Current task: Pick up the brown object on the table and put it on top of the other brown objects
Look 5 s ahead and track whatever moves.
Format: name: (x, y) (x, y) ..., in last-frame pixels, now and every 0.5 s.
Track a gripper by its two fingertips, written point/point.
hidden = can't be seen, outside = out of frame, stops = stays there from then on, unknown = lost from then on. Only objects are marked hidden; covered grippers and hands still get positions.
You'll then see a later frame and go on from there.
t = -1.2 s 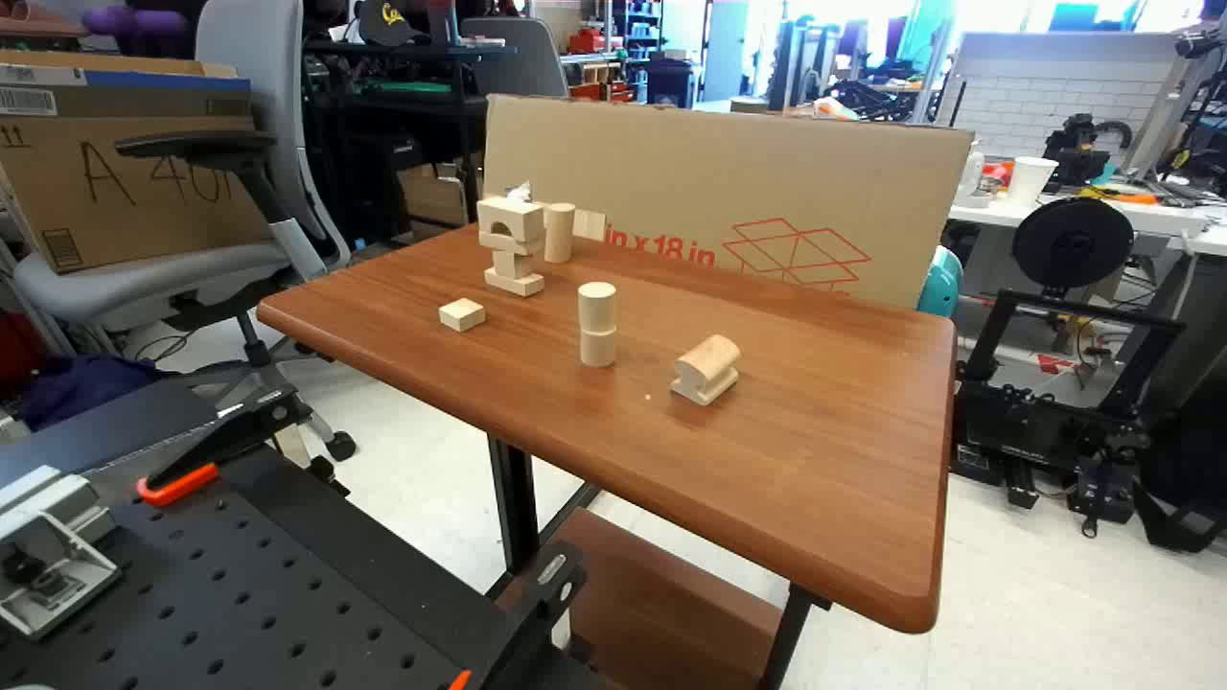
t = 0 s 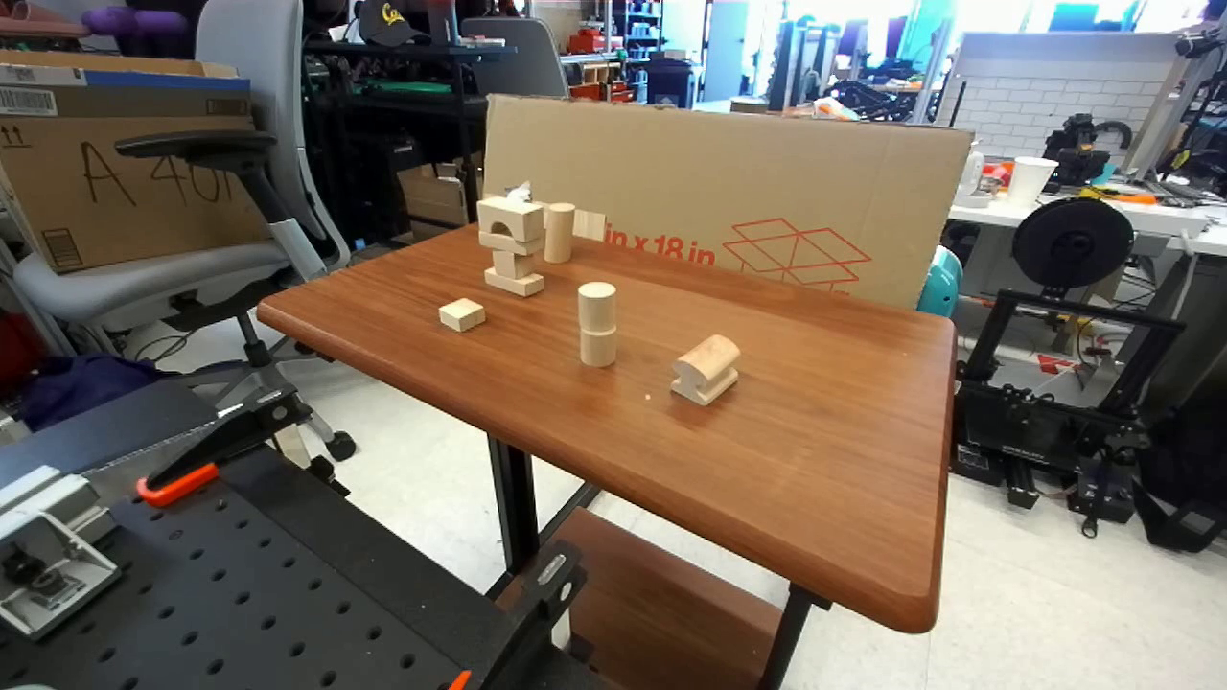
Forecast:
small rectangular wooden block: (462, 314) (462, 314) (462, 314) (462, 314) (462, 314) (462, 314) (462, 314) (461, 313) (458, 311) (455, 309) (471, 244)
gripper: outside outside outside (417, 127)/(356, 112) (454, 224)/(391, 210) (469, 275)/(408, 261) (450, 304)/(391, 290) (474, 318)/(416, 303) (478, 323)/(437, 313) (471, 317)/(449, 312) (469, 255)/(444, 251)

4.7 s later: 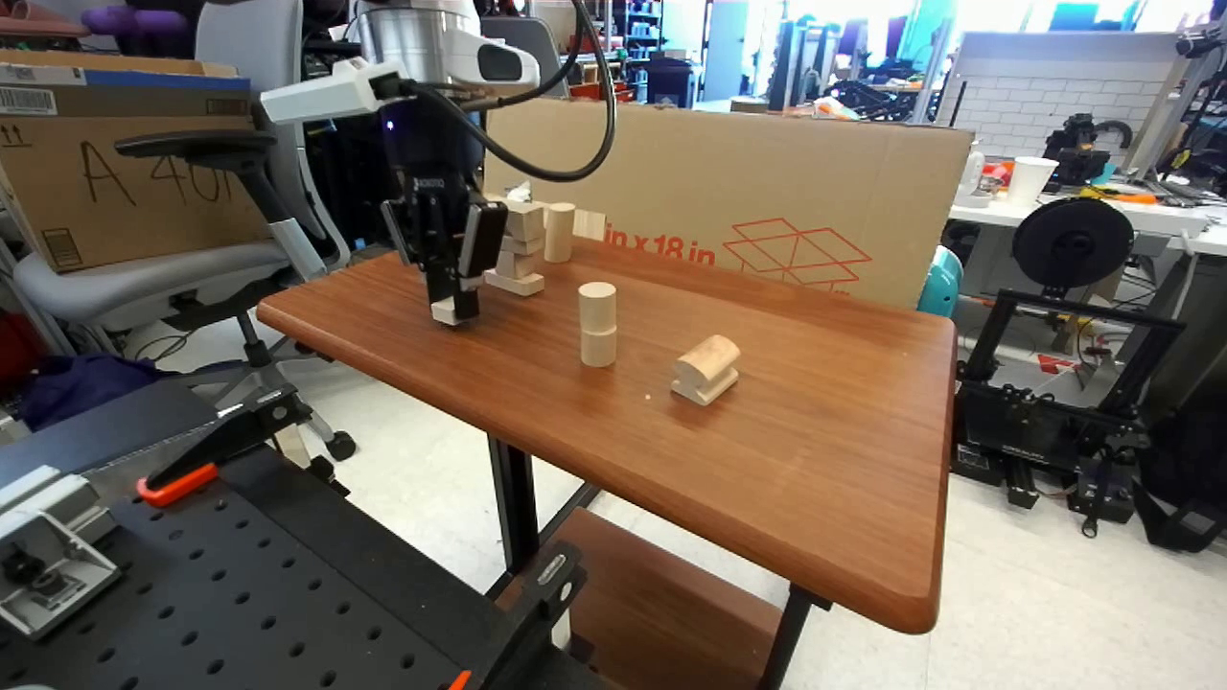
small rectangular wooden block: (454, 309) (479, 212) (506, 182) (533, 184) (544, 212) (570, 246) (589, 265) (591, 270) (594, 275) stops
gripper: (465, 315)/(443, 310) (484, 217)/(456, 212) (549, 175)/(516, 170) (562, 192)/(529, 185) (562, 225)/(529, 216) (593, 259)/(561, 249) (607, 278)/(576, 268) (611, 277)/(580, 267) (610, 285)/(579, 275) (618, 292)/(572, 278) (628, 206)/(539, 190)

